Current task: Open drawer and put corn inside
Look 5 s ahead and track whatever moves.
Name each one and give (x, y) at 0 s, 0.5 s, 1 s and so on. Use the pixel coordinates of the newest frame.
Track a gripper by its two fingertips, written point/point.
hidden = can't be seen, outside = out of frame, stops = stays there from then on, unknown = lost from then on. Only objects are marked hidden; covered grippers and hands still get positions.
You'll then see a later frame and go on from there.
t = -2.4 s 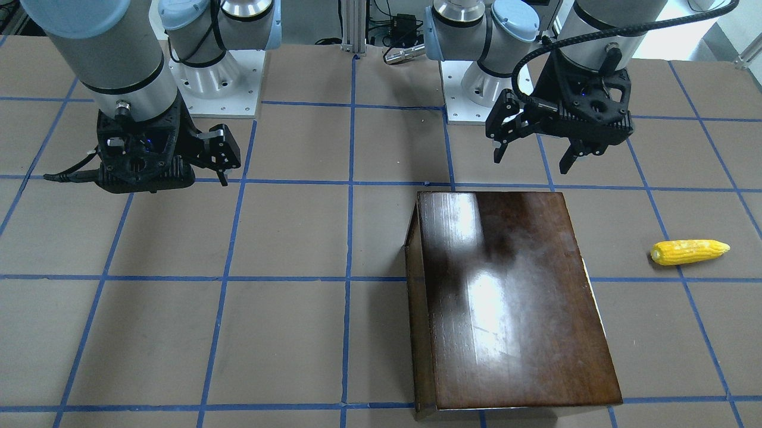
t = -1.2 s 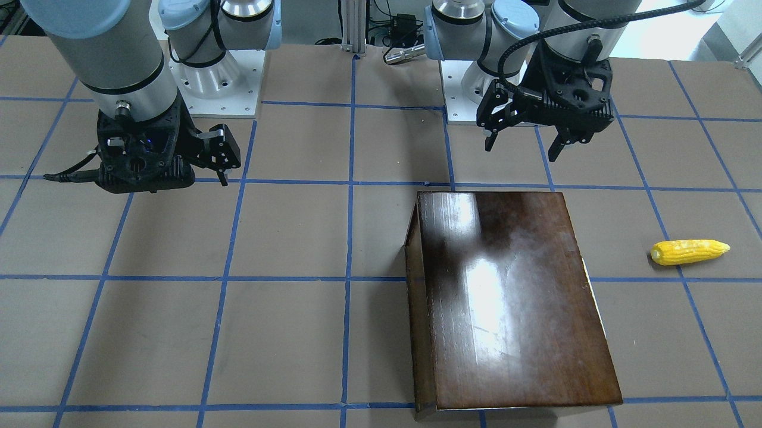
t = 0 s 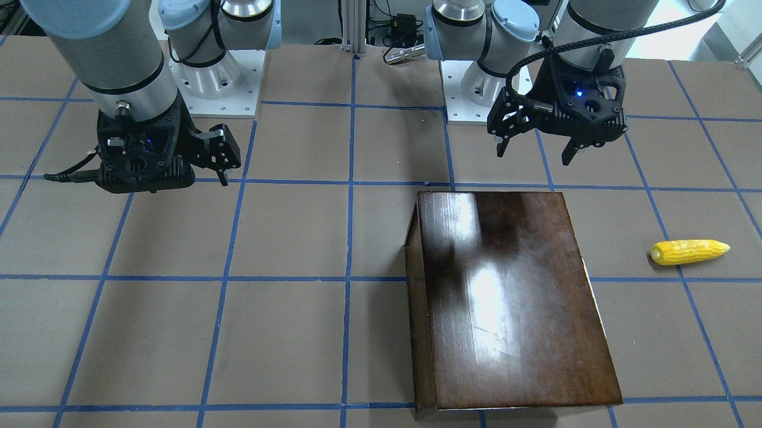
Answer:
robot's left gripper: (560, 162)/(501, 154) (592, 182)/(534, 174) (645, 213)/(594, 202) (659, 250)/(616, 239) (636, 276)/(601, 267) (625, 283)/(592, 275) (615, 287)/(583, 280) (610, 292)/(578, 285) (606, 298)/(574, 291) (604, 302)/(571, 294) (609, 305)/(575, 297)

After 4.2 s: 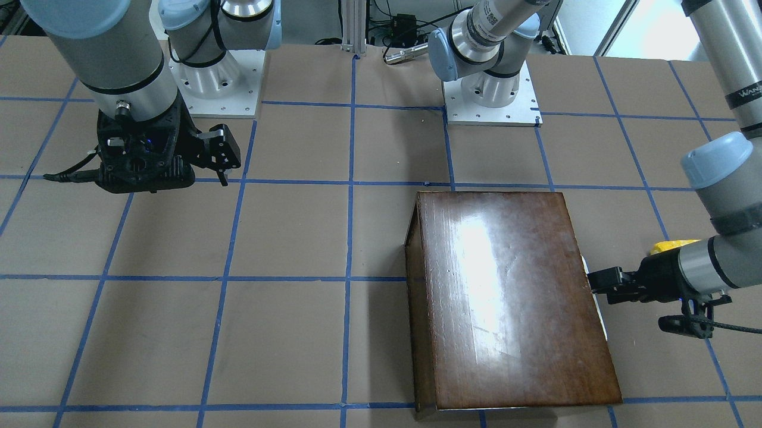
light wooden drawer with dark front: (516, 297) (516, 297) (517, 297) (520, 297) (529, 297) (537, 297) (550, 297) (565, 297) (574, 297) stops
robot's left gripper: (603, 300)/(571, 292) (606, 303)/(573, 295) (611, 306)/(577, 298) (619, 306)/(584, 299) (627, 306)/(591, 299) (638, 306)/(603, 300) (654, 308)/(619, 303) (668, 308)/(633, 303) (676, 306)/(642, 303) stops

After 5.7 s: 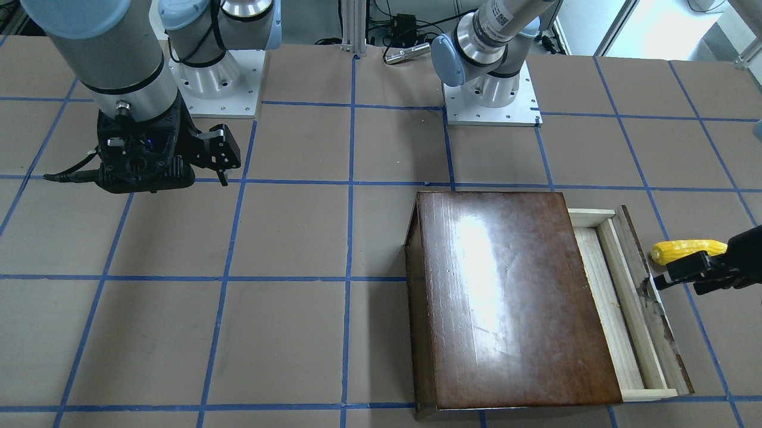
robot's left gripper: (691, 290)/(654, 285) (717, 250)/(672, 241) (724, 233)/(679, 219) (725, 234)/(684, 215) (726, 247)/(688, 220) (723, 259)/(693, 223) (712, 256)/(691, 220) (703, 259)/(687, 223) (695, 268)/(680, 232) (694, 274)/(680, 241) (689, 267)/(682, 251)

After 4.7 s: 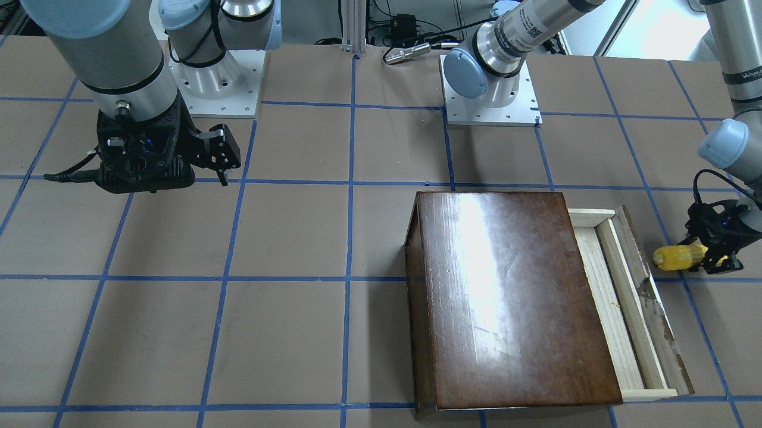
yellow corn cob: (691, 256) (703, 251) (714, 247) (726, 243) (723, 248) (692, 259) (650, 274) (640, 275) (630, 277) (617, 286) (612, 288)
robot's left gripper: (690, 270)/(680, 248) (690, 264)/(685, 252) (706, 257)/(698, 248) (727, 250)/(715, 242) (731, 250)/(716, 244) (681, 265)/(667, 263) (650, 279)/(636, 278) (633, 281)/(619, 280) (628, 283)/(615, 281) (646, 280)/(614, 278) (662, 273)/(618, 270)

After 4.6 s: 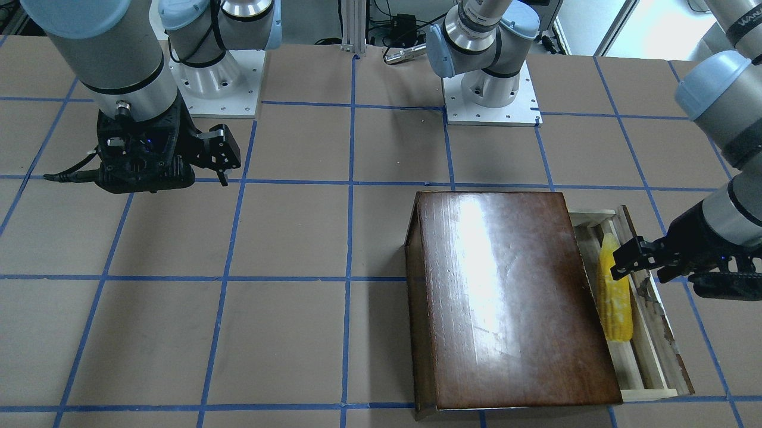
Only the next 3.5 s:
robot's left gripper: (653, 278)/(614, 276) (663, 270)/(619, 268) (655, 240)/(603, 235) (583, 192)/(525, 183) (545, 159)/(485, 149) (548, 161)/(488, 150) (563, 158)/(503, 149) (568, 153)/(509, 148)

